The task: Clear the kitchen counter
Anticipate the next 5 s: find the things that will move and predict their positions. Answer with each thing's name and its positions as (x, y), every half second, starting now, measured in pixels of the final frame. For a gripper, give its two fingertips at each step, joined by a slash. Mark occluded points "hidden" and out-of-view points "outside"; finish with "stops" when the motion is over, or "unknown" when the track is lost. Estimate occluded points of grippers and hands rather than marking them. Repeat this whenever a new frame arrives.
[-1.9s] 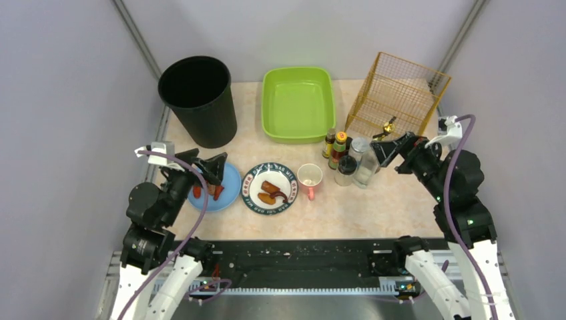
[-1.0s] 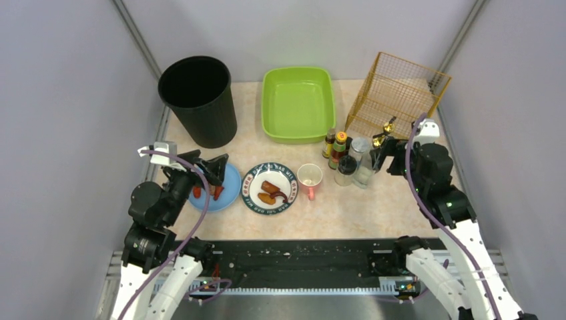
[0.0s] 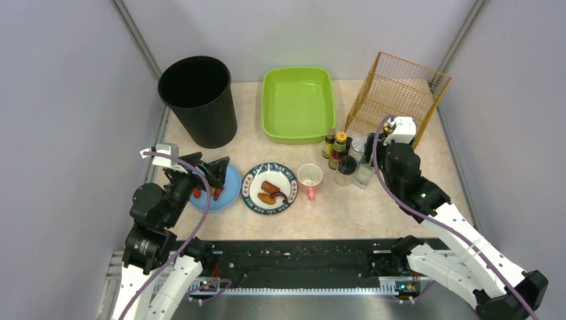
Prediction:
clear glass bottle with gold spout: (368, 164) (368, 164) (368, 164) (370, 167) (380, 171) (406, 163) (422, 144) hidden hidden (411, 76) (403, 58)
robot's right gripper: (367, 143)/(389, 144) (369, 144)/(384, 144) (372, 143)/(381, 144) (375, 146)/(384, 146) (384, 148)/(393, 149) (415, 137)/(426, 138) (430, 121)/(442, 122) (421, 94)/(433, 94) (427, 77)/(438, 79) (421, 50)/(432, 52) (406, 34)/(416, 35)

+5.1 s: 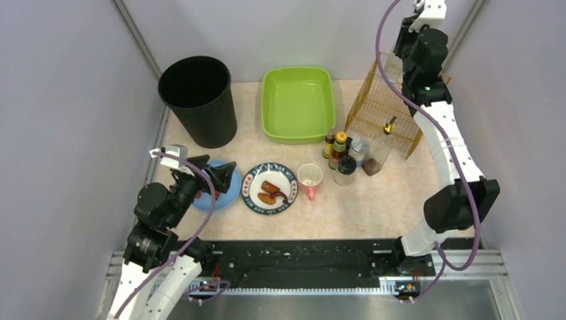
clear glass bottle with gold spout: (401, 52) (402, 50) (392, 63) (388, 72) (385, 77) stops
robot's left gripper: (209, 156)/(234, 161) (207, 155)/(232, 160) (207, 155)/(232, 160) (206, 155)/(231, 160) (206, 155)/(231, 160) (206, 155)/(231, 160) (205, 155)/(231, 160) (201, 156)/(227, 160) stops
robot's right gripper: (404, 30)/(414, 30) (408, 20)/(417, 21) (397, 34)/(406, 34) (392, 43)/(400, 44) (387, 54)/(395, 55) (382, 56)/(395, 58) (382, 55)/(402, 57) (394, 52)/(419, 57) (398, 62)/(426, 72) (387, 73)/(416, 76) (395, 101)/(422, 105)

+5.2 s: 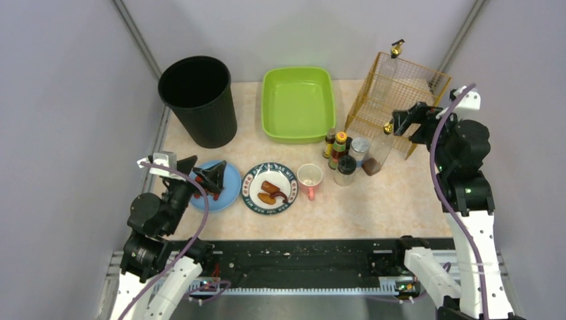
gold-spout bottle with brown liquid: (379, 149) (379, 149) (379, 149) (379, 149) (379, 149) (379, 149) (379, 150) (383, 144) (393, 127) (403, 100) (414, 73)
robot's left gripper: (197, 156)/(224, 160) (197, 162)/(224, 163) (200, 166)/(227, 167) stops
robot's right gripper: (395, 111)/(422, 114) (383, 136)/(409, 139) (379, 129)/(406, 133) (379, 126)/(402, 130) (379, 129)/(396, 132) (383, 128)/(393, 130) (384, 130)/(393, 131) (385, 126)/(394, 127) (402, 106)/(412, 108) (412, 78)/(423, 80) (425, 47)/(435, 50)

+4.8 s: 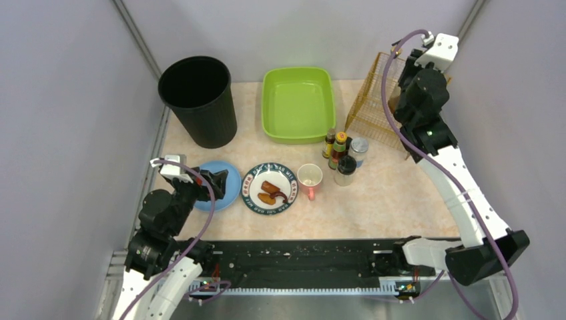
gold-spout bottle with brown liquid: (408, 80) (423, 60) (427, 55) (426, 51) (421, 59) (413, 75) (410, 80) (406, 85) stops
robot's right gripper: (418, 59)/(429, 62) (435, 35)/(445, 38) (438, 33)/(447, 34) (434, 25)/(444, 25) (428, 33)/(437, 33) (421, 47)/(429, 48) (415, 56)/(423, 57) (412, 61)/(420, 62) (405, 63)/(412, 62) (404, 62)/(420, 61) (422, 52)/(442, 56)

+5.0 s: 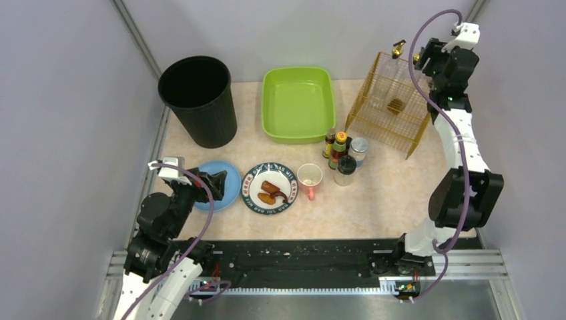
sauce bottle with yellow cap and green label: (338, 150) (338, 150) (338, 150) (338, 150) (338, 150) (338, 150) (338, 150) (336, 151) (335, 150) (333, 143) (339, 123)
robot's right gripper: (422, 52)/(441, 55) (401, 66)/(420, 70) (356, 105)/(373, 107) (337, 125)/(354, 123) (333, 131)/(350, 129) (331, 138)/(346, 135) (333, 140)/(344, 138) (334, 140)/(342, 138) (334, 140)/(342, 138) (333, 135)/(341, 133) (343, 104)/(352, 102)

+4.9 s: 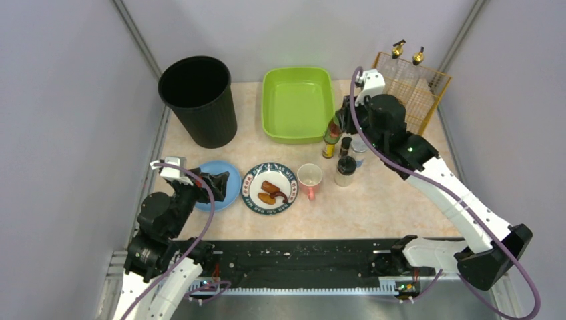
sauce bottle with yellow cap and green label: (336, 126) (352, 108) (365, 93) (375, 83) (375, 85) (373, 91) (371, 99) stops
robot's right gripper: (338, 111)/(348, 109) (350, 88)/(360, 86) (372, 65)/(382, 65) (381, 57)/(390, 58) (380, 54)/(389, 55) (379, 61)/(388, 63) (375, 79)/(383, 81) (375, 79)/(382, 81) (368, 78)/(383, 82) (371, 67)/(389, 72) (357, 85)/(375, 88)

